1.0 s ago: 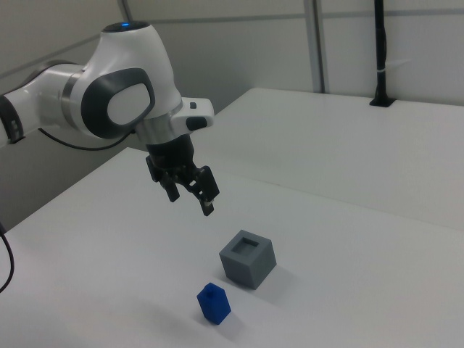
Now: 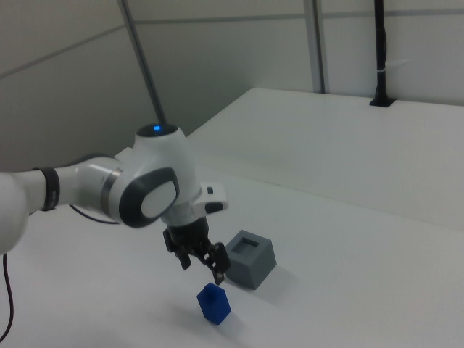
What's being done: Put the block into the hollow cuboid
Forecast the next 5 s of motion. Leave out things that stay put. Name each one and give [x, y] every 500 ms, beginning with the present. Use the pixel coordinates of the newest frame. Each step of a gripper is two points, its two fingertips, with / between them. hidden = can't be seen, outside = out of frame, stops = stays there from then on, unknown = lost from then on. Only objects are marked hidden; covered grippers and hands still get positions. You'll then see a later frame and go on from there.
blue block: [214, 304] [213, 303] [213, 303] [212, 302] [216, 290] [220, 278] [227, 263] [238, 247] [243, 237] stops
gripper: [220, 281]/[190, 268] [222, 304]/[192, 291] [224, 312]/[203, 302] [218, 306]/[198, 297] [219, 297]/[203, 290] [224, 291]/[207, 285] [233, 241]/[216, 235] [249, 235]/[234, 228] [250, 232]/[235, 225] stops

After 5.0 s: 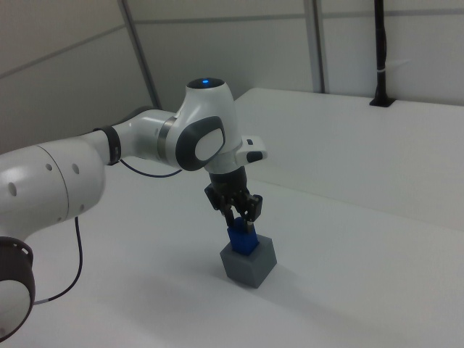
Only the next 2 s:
gripper: [250, 231]/[233, 226] [256, 225]/[227, 216] [230, 207]/[198, 197] [210, 212]/[177, 204] [211, 213]/[179, 204]

